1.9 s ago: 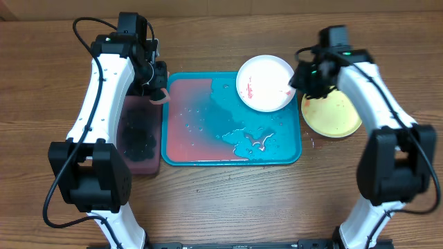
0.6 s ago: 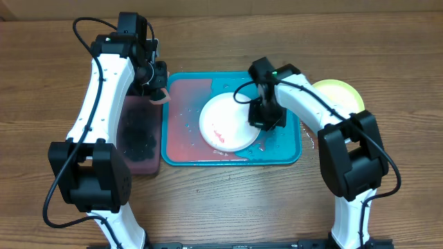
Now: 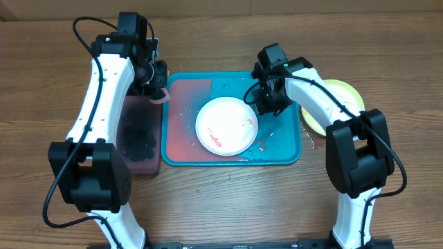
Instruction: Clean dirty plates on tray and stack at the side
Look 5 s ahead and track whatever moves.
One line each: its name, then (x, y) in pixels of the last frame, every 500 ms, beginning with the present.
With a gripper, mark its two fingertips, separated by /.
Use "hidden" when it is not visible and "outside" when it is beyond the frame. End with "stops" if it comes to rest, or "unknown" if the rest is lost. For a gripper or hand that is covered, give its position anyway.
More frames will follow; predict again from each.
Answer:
white plate: (226, 126) (226, 126) (222, 121) (213, 113) (207, 109) (207, 109) (207, 109) (205, 114) (205, 111) (204, 113) (202, 115)
green and pink sponge: (159, 95) (159, 95) (160, 95) (168, 98) (182, 106) (198, 115) (197, 109) (195, 119) (189, 112) (194, 118) (190, 122)
robot's left gripper: (158, 86)/(158, 86) (158, 86)/(158, 86) (158, 86)/(158, 86) (161, 84)/(161, 84) (186, 101)/(186, 101) (200, 113)/(200, 113) (192, 100)/(192, 100) (188, 121)/(189, 121) (190, 101)/(190, 101) (191, 126)/(191, 126) (196, 104)/(196, 104)
robot's right gripper: (259, 111)/(269, 108) (254, 119)/(264, 115) (256, 120)/(256, 120) (240, 118)/(240, 118) (239, 116)/(239, 116) (239, 116)/(239, 116) (239, 116)/(239, 116) (238, 118)/(238, 118) (238, 117)/(238, 117) (236, 118)/(236, 118) (234, 120)/(234, 120)

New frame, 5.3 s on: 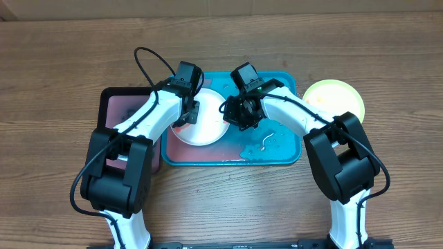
white plate: (200, 117) (199, 116) (199, 116) (198, 124) (200, 118) (206, 111) (234, 102) (254, 90) (262, 86) (265, 86) (268, 90)
green and pink sponge: (182, 121) (214, 124) (194, 111) (195, 122) (199, 112) (177, 91) (178, 90) (179, 102) stops
robot's left gripper: (179, 115)/(179, 115) (215, 123)/(216, 123) (188, 103)/(188, 103) (199, 127)/(199, 127) (207, 112)/(207, 112) (173, 78)/(174, 78) (177, 83)/(177, 83) (178, 93)/(178, 93) stops
robot's right gripper: (232, 121)/(232, 121) (232, 121)/(232, 121) (231, 121)/(232, 121) (230, 124)/(230, 124) (233, 120)/(233, 120) (238, 121)/(238, 121) (270, 100)/(270, 100) (276, 96)/(276, 96) (285, 93)/(285, 93) (285, 98)/(285, 98) (293, 104)/(293, 104)

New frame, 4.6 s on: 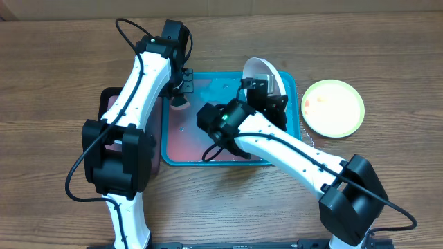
white plate: (264, 87) (269, 91) (257, 100) (302, 90) (334, 104) (333, 108) stops
green and pink sponge: (179, 102) (179, 102) (179, 102) (177, 102) (157, 100) (128, 108) (124, 124) (129, 125) (129, 121) stops
robot's left gripper: (178, 93)/(178, 93) (178, 92)/(178, 92) (178, 92)/(178, 92) (178, 93)/(178, 93) (155, 86)/(156, 86) (120, 92)/(121, 92) (125, 125)/(125, 125) (106, 120)/(139, 113) (72, 78)/(113, 66) stops
robot's right gripper: (286, 100)/(286, 100) (291, 103)/(291, 103) (288, 102)/(288, 102) (351, 98)/(351, 98) (361, 126)/(362, 126) (340, 90)/(368, 109) (309, 82)/(339, 94) (308, 82)/(339, 94) (323, 65)/(359, 77) (317, 73)/(353, 85) (324, 50)/(366, 50)

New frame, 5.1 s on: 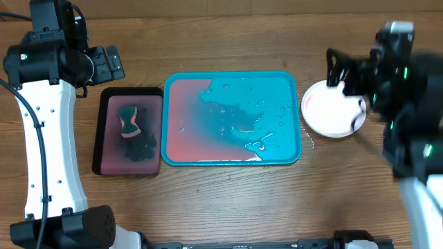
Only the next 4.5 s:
robot's left gripper: (76, 79)/(116, 67) (76, 80)/(116, 67) (76, 80)/(116, 67) (76, 80)/(116, 67) (76, 80)/(116, 67) (69, 57)/(115, 49) (95, 116)/(139, 117) (112, 143)/(151, 145) stops
robot's right gripper: (321, 58)/(364, 54) (315, 127)/(355, 121) (312, 143)/(350, 137) stops

